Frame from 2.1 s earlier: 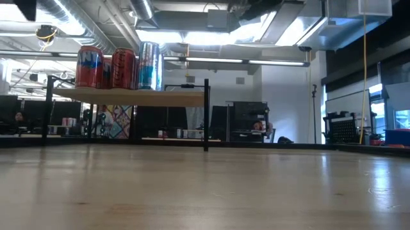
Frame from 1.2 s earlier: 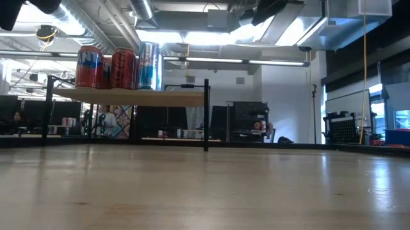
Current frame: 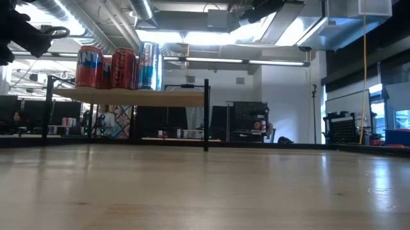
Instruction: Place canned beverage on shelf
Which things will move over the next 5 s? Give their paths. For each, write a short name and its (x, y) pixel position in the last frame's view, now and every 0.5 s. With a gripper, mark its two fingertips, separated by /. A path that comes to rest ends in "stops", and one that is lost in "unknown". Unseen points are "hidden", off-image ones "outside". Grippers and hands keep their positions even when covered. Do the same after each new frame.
red Coca-Cola can: hidden hidden (37, 63) (82, 81) (128, 99) (156, 111) stops
robot's left gripper: outside outside (27, 53)/(25, 40) (112, 68)/(124, 58) (136, 88)/(152, 79) (142, 99)/(158, 91) (141, 96)/(161, 82) (126, 16)/outside (48, 4)/outside (29, 4)/outside (27, 4)/outside
robot's right gripper: (255, 8)/(252, 23) (256, 8)/(252, 23) (269, 26)/(263, 40) (302, 62)/(295, 73) (302, 65)/(295, 75) (299, 63)/(292, 74) (299, 63)/(292, 74) (273, 41)/(271, 61) (194, 18)/(198, 47) (154, 55)/(167, 80) (148, 78)/(162, 98)

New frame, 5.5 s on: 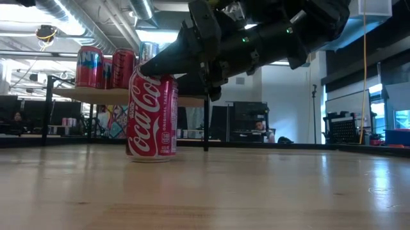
red Coca-Cola can: (152, 113) (152, 113) (151, 113) (144, 95) (160, 40) (183, 43) (184, 61) (182, 72) stops
robot's left gripper: (27, 4)/outside (27, 4)/outside (27, 4)/outside (19, 2)/outside outside (52, 8)/outside (66, 14)/outside (73, 18)/outside (73, 18)/outside (76, 18)/outside outside
robot's right gripper: (146, 75)/(160, 94) (147, 79)/(162, 99) (141, 82)/(159, 102) (133, 67)/(147, 84) (151, 7)/(161, 25) (176, 23)/(180, 35) (180, 52)/(183, 60) (176, 60)/(179, 68) (175, 53)/(180, 63) (182, 13)/(185, 27) outside

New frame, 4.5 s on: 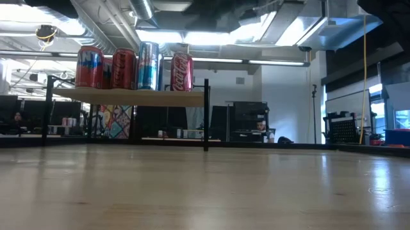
robot's left gripper: (76, 18)/outside outside outside outside outside outside stops
robot's right gripper: (182, 13)/(185, 27) outside outside outside outside outside outside outside outside outside (356, 47)/(336, 62)

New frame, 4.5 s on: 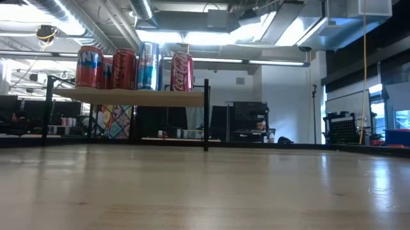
red Coca-Cola can: hidden hidden (331, 115) (329, 118) (329, 118) (329, 118) (329, 118) (329, 118) (324, 119) (314, 111) (259, 67)
robot's right gripper: outside (356, 47)/(336, 62) (355, 94)/(329, 99) (349, 95)/(316, 102) (324, 42)/(311, 52) outside/(330, 15) (330, 4)/(330, 39) (319, 59)/(322, 77) (313, 88)/(318, 99) (300, 75)/(305, 89) (232, 12)/(239, 31)

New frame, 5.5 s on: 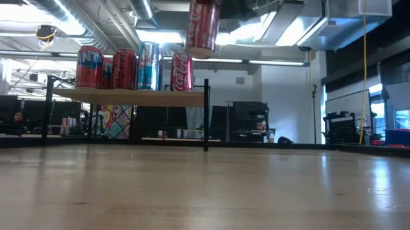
red Coca-Cola can: (204, 24) (188, 56) (179, 66) stops
robot's left gripper: outside (100, 8)/outside (106, 13)/outside (106, 13)/outside (106, 13)/outside (113, 6)/outside (146, 19)/outside outside outside outside outside
robot's right gripper: (201, 3)/(207, 17) (183, 37)/(190, 46) (174, 50)/(182, 58) (176, 53)/(185, 60) (175, 51)/(186, 60) outside/(204, 12) outside outside outside outside (300, 13)/(300, 13)

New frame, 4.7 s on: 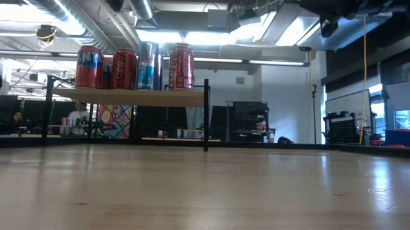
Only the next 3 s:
robot's left gripper: outside outside (98, 18)/(98, 18) (99, 48)/(99, 48) stops
robot's right gripper: (300, 5)/(300, 5) (302, 14)/(302, 14) (313, 33)/(313, 33) (321, 45)/(321, 45) (324, 71)/(324, 71) (324, 76)/(324, 76) (324, 77)/(324, 77)

